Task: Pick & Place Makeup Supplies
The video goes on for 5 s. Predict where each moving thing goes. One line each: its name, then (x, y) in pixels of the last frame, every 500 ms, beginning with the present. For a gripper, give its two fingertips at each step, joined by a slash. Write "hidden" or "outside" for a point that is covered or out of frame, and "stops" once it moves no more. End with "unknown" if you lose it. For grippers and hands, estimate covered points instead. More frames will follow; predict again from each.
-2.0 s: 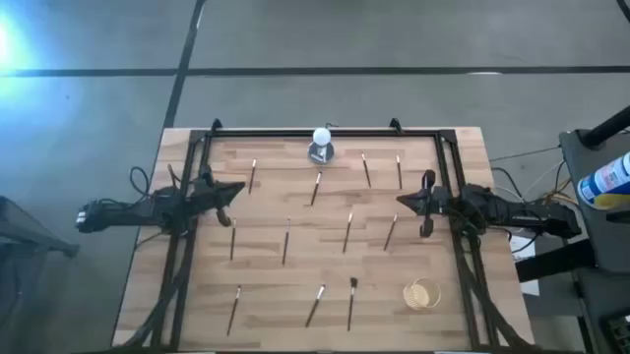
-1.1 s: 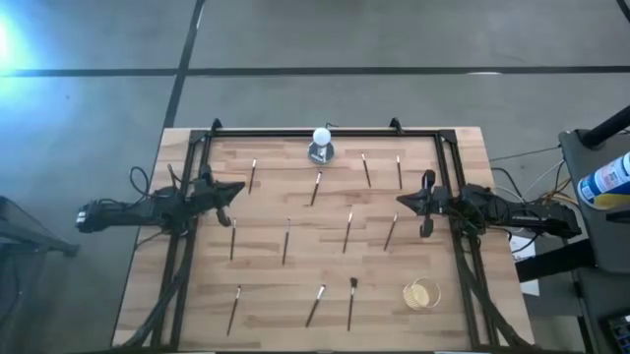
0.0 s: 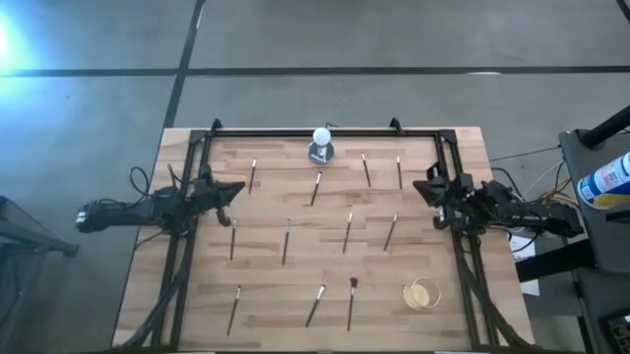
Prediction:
black makeup brush: (391, 232) (391, 232) (391, 232) (391, 232) (391, 232) (392, 234) (393, 236) (394, 238) (402, 264) (414, 284) hidden
robot's right gripper: (413, 183)/(413, 183) (384, 188)/(384, 188) (389, 212)/(390, 212) (392, 215)/(399, 216) (395, 213)/(400, 214) (394, 213)/(395, 213) (392, 212)/(392, 212) (389, 212)/(389, 212) (395, 243)/(395, 243) (398, 259)/(398, 259) (407, 264)/(407, 264)

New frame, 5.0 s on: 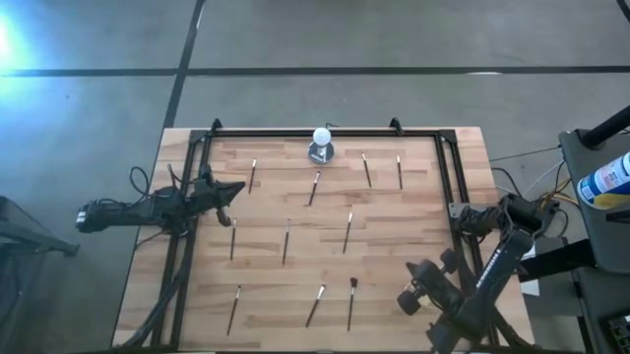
robot's left gripper: (245, 186)/(245, 186) (245, 186)/(245, 186) (245, 186)/(245, 186) (245, 186)/(245, 186) (245, 185)/(245, 185) (248, 187)/(248, 187) (251, 181)/(251, 181) (242, 162)/(243, 163) (252, 154)/(257, 156) stops
robot's right gripper: (407, 264)/(407, 264) (409, 267)/(410, 266) (407, 275)/(409, 272) (364, 262)/(364, 262) (335, 226)/(335, 226) (334, 209)/(334, 209) (332, 207)/(332, 207) (332, 218)/(332, 217) (332, 222)/(332, 222) stops

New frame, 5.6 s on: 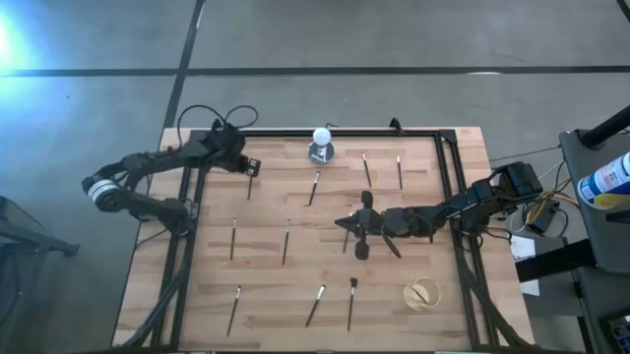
black makeup brush: (251, 182) (254, 181) (247, 181) (246, 177) (261, 184) (280, 200) (290, 205) (299, 205) (337, 223) (381, 252) (412, 276)
robot's left gripper: (246, 164)/(247, 165) (250, 166)/(255, 168) (252, 167)/(252, 168) (251, 155)/(251, 155) (275, 162)/(275, 162) (283, 187)/(283, 187) (291, 192)/(291, 192) (295, 193)/(295, 193) (292, 193)/(291, 196) stops
robot's right gripper: (335, 222)/(335, 222) (335, 222)/(335, 222) (335, 223)/(335, 223) (335, 223)/(335, 223) (328, 226)/(328, 226) (306, 208)/(306, 205) (290, 202)/(291, 192) (293, 198)/(293, 197) (333, 213)/(333, 212) (375, 242)/(375, 242) (415, 266)/(415, 265)

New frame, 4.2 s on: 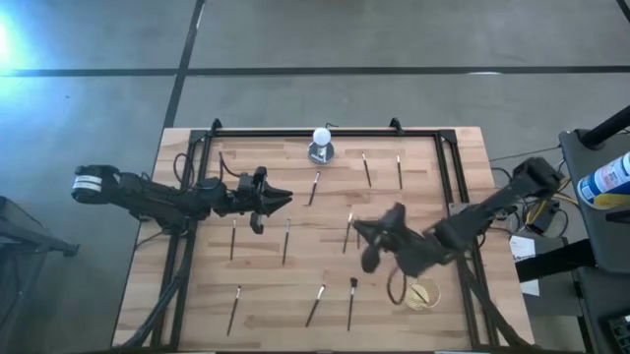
black makeup brush: (357, 235) (398, 263) (419, 283) (421, 289) stops
robot's left gripper: (292, 193)/(292, 197) (292, 194)/(292, 198) (292, 194)/(292, 198) (293, 195)/(293, 199) (293, 195)/(293, 199) (293, 193)/(293, 197) (295, 195)/(296, 198) (294, 209)/(294, 209) (264, 248)/(265, 248) (236, 279)/(243, 281) (234, 289)/(241, 291)
robot's right gripper: (355, 223)/(355, 223) (389, 252)/(389, 252) (415, 272)/(415, 272) (412, 272)/(412, 272) (409, 280)/(410, 279) (415, 281)/(420, 275) (383, 267)/(383, 267) (361, 236)/(361, 236) (358, 226)/(358, 226) (359, 230)/(359, 230) (361, 230)/(361, 230)

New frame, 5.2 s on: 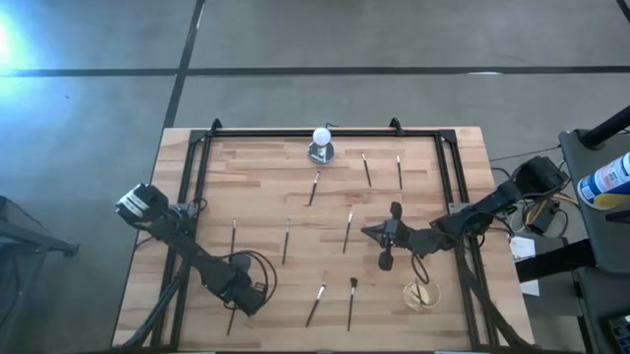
black makeup brush: (233, 311) (223, 300) (251, 273) (289, 242) (307, 227) (313, 226) (318, 226) (318, 226) (319, 226) (321, 228) (328, 231)
robot's left gripper: (236, 287)/(241, 289) (233, 279)/(233, 279) (266, 251)/(266, 251) (305, 227)/(305, 227) (307, 212)/(307, 212) (314, 214)/(314, 214) (318, 215)/(318, 215) stops
robot's right gripper: (361, 230)/(361, 230) (361, 230)/(361, 230) (361, 230)/(361, 230) (360, 230)/(360, 230) (359, 228)/(359, 228) (349, 232)/(349, 232) (341, 234)/(342, 231) (334, 235)/(336, 227) (324, 232)/(326, 223) (316, 224)/(317, 219) (318, 225)/(318, 225)

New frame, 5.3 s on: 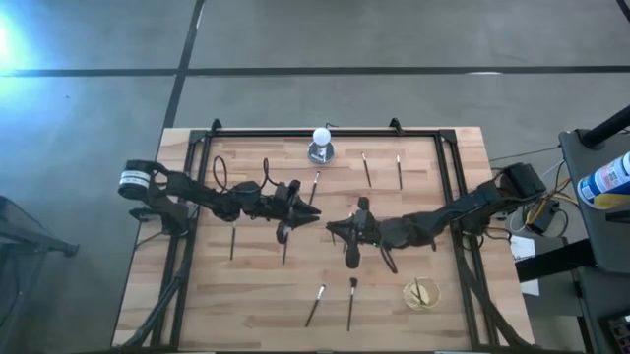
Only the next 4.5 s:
black makeup brush: (332, 233) (357, 246) (383, 260) (404, 277) (422, 279) (418, 282) (420, 287) stops
robot's left gripper: (320, 211)/(319, 216) (317, 208)/(317, 213) (317, 209)/(317, 214) (317, 209)/(317, 214) (317, 209)/(317, 214) (317, 210)/(316, 215) (317, 210)/(317, 215) (316, 202)/(317, 206) (295, 195)/(295, 195) (285, 194)/(285, 194)
robot's right gripper: (327, 226)/(327, 226) (352, 233)/(352, 233) (376, 250)/(376, 250) (397, 271)/(397, 271) (412, 273)/(412, 272) (408, 276)/(408, 275) (408, 279)/(409, 276) (394, 259)/(394, 259) (365, 221)/(365, 221) (366, 175)/(367, 175)

